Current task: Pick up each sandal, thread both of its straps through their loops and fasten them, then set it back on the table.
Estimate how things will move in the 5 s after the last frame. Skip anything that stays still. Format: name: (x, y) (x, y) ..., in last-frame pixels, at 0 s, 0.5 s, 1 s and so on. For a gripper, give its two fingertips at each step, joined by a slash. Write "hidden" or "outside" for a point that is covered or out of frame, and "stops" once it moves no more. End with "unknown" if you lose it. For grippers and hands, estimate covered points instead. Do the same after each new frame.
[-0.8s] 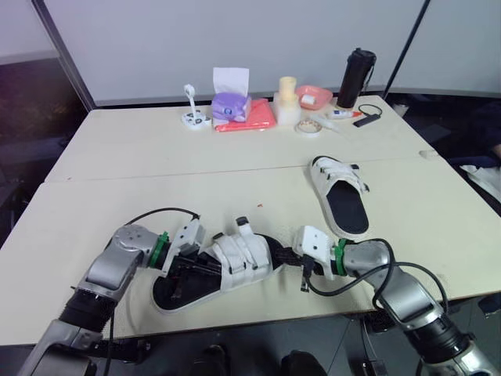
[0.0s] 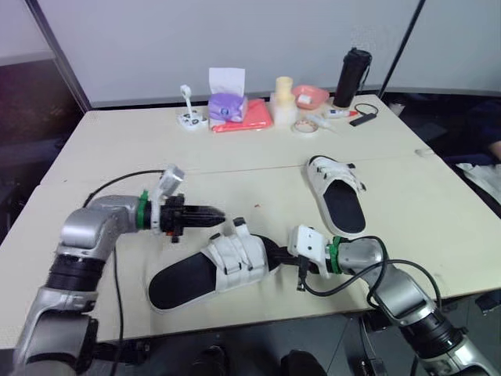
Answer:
left gripper: (225, 215)/(225, 219) (240, 213)/(252, 230) (250, 222)/(252, 226) (246, 216)/(248, 220) (243, 209)/(245, 213) (237, 211)/(243, 217) (228, 216)/(236, 227) (216, 215)/(222, 237) (204, 215)/(207, 247) (209, 219)/(210, 251) (227, 225)/(225, 250)
right gripper: (268, 251)/(268, 255) (268, 251)/(268, 255) (267, 251)/(267, 255) (266, 253)/(266, 257) (265, 254)/(265, 258) (265, 255)/(265, 258) (267, 252)/(267, 256) (272, 247)/(273, 251) (278, 242)/(279, 245) (283, 239)/(284, 242) (288, 239)/(289, 242)

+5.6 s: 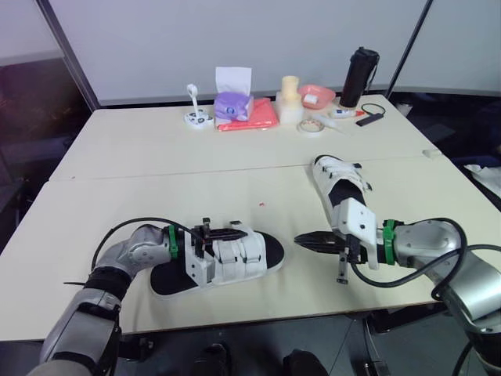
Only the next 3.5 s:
white sandal with black insole: (217, 263) (207, 210) (202, 177) (204, 183) (205, 190) stops
left gripper: (247, 233)/(243, 248) (217, 176)/(218, 182) (198, 143)/(201, 149) (198, 150)/(201, 155) (199, 151)/(204, 167) (199, 162)/(209, 186) (199, 181)/(213, 206) (198, 198)/(217, 223)
right gripper: (294, 238)/(294, 241) (291, 240)/(292, 243) (289, 239)/(289, 242) (288, 241)/(288, 244) (287, 242)/(288, 245) (287, 242)/(288, 245) (293, 234)/(294, 237) (304, 219)/(305, 222)

